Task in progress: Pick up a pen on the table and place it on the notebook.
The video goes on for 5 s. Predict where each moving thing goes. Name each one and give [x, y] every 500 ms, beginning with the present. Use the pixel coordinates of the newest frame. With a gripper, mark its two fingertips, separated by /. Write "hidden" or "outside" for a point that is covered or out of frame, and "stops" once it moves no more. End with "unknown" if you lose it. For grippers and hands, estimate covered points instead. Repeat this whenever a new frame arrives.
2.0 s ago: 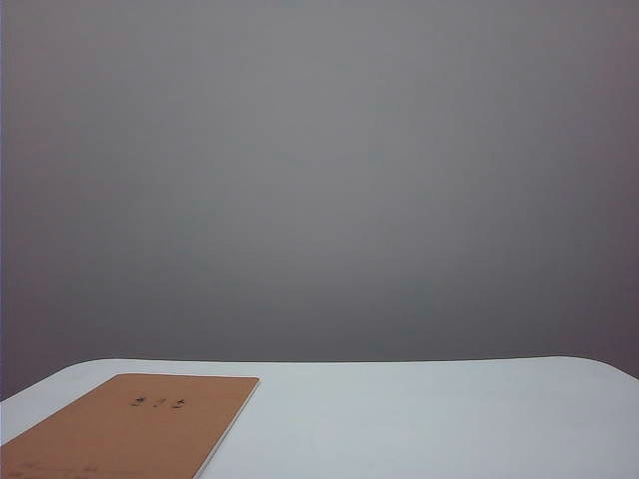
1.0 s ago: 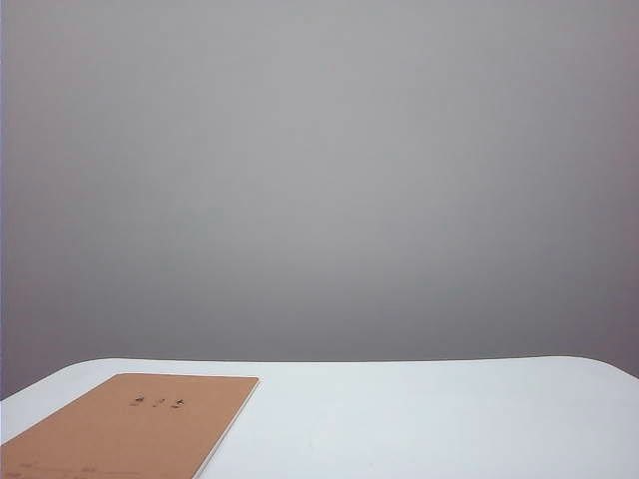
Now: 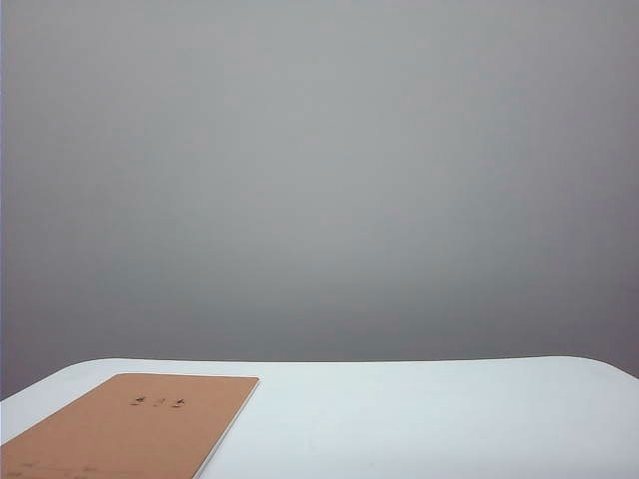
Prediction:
blue pen: hidden hidden hidden hidden hidden hidden hidden [617, 477] [612, 469] [512, 289] [295, 191]
robot's left gripper: outside [62, 87]/[62, 87] [142, 126]/[142, 126] [186, 101]/[186, 101] [192, 110]/[192, 110] [198, 105]/[198, 105] [198, 105]/[198, 105] [198, 105]/[198, 105] [198, 105]/[198, 105] [192, 108]/[192, 108] [87, 44]/[87, 44]
robot's right gripper: outside [581, 163]/[583, 163] [604, 241]/[613, 243] outside outside outside outside outside outside [529, 290]/[530, 288] [295, 191]/[300, 192]

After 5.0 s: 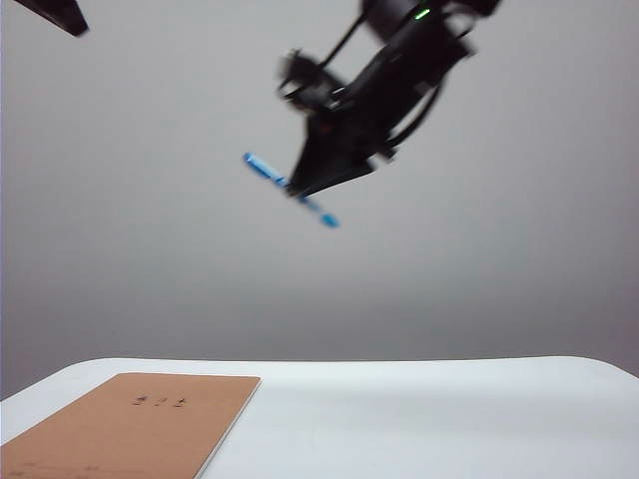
blue pen: [291, 190] [188, 262] [155, 403] [145, 414] [143, 425] stops
robot's left gripper: [86, 42]/[86, 42] [17, 44]/[17, 44] [14, 46]/[14, 46] [15, 45]/[15, 45] outside [23, 35]/[23, 35] outside outside outside outside outside
robot's right gripper: [291, 192]/[296, 194] [185, 269]/[191, 271] [153, 405]/[160, 404] [135, 412]/[152, 410] [128, 367]/[160, 365] [265, 154]/[269, 156] outside outside outside outside outside

